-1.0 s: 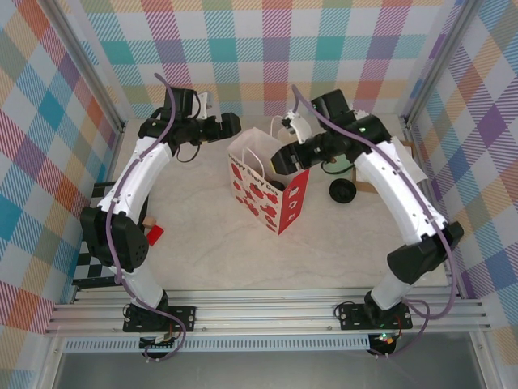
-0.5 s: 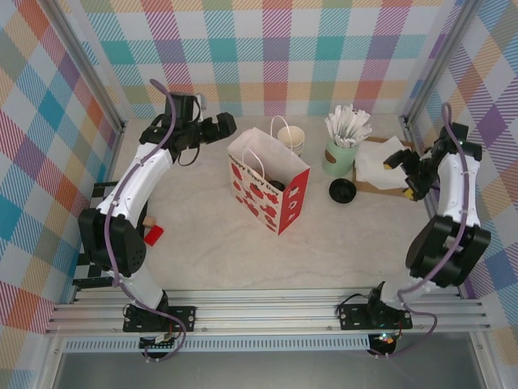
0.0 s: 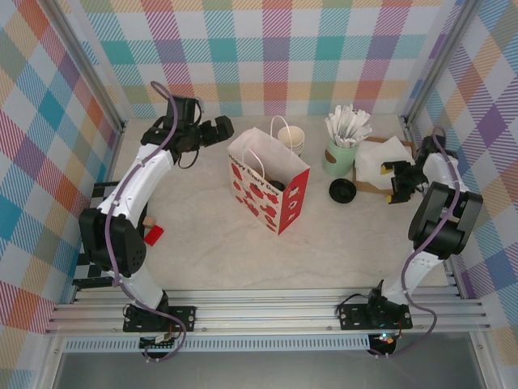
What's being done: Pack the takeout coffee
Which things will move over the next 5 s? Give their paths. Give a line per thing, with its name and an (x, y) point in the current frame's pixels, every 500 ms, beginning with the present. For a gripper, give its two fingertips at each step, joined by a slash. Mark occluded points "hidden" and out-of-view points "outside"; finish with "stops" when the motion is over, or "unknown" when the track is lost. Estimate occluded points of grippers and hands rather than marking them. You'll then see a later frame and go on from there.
white paper napkin: (384, 163) (382, 162) (381, 160) (367, 131) (308, 101) (278, 130) (267, 139) (263, 153) (261, 158) (261, 160) (261, 163)
robot's left gripper: (203, 138)/(229, 129) (202, 132)/(228, 124) (205, 134)/(231, 128) (223, 134)/(244, 134) (253, 135)/(268, 135) (229, 135)/(248, 135) (217, 130)/(239, 128) (215, 123)/(239, 119) (213, 119)/(238, 114) (217, 130)/(241, 127) (219, 126)/(243, 124)
robot's right gripper: (382, 175)/(386, 197) (382, 184)/(383, 190) (391, 171)/(391, 172) (377, 115)/(378, 116) (318, 84)/(318, 84) (272, 114)/(273, 114) (277, 119)/(278, 120) (269, 146)/(270, 146) (278, 160)/(279, 161) (271, 163)/(271, 163) (269, 164)/(270, 165)

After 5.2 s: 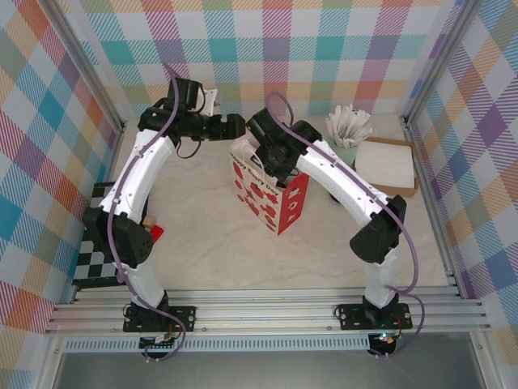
red and white paper bag: (270, 181) (270, 181) (270, 181) (269, 180) (266, 179) (266, 186) (267, 192) (262, 193) stops
white paper napkin: (261, 164) (263, 164) (264, 164) (264, 162) (261, 161) (261, 168) (261, 175) (255, 177) stops
robot's left gripper: (219, 131)/(243, 129) (221, 131)/(245, 128) (225, 132)/(246, 134) (239, 132)/(247, 134) (240, 137)/(240, 137) (231, 155)/(231, 155) (228, 168)/(230, 167) (196, 174)/(217, 162) (139, 181)/(170, 171) (147, 212)/(174, 204) (159, 198)/(185, 193)
robot's right gripper: (267, 166)/(268, 167) (266, 162)/(272, 167) (271, 145)/(303, 158) (312, 171)/(339, 192) (313, 157)/(335, 181) (337, 140)/(361, 160) (346, 145)/(374, 159) (352, 154)/(381, 166) (354, 195)/(384, 202) (341, 200)/(368, 201) (335, 194)/(361, 191)

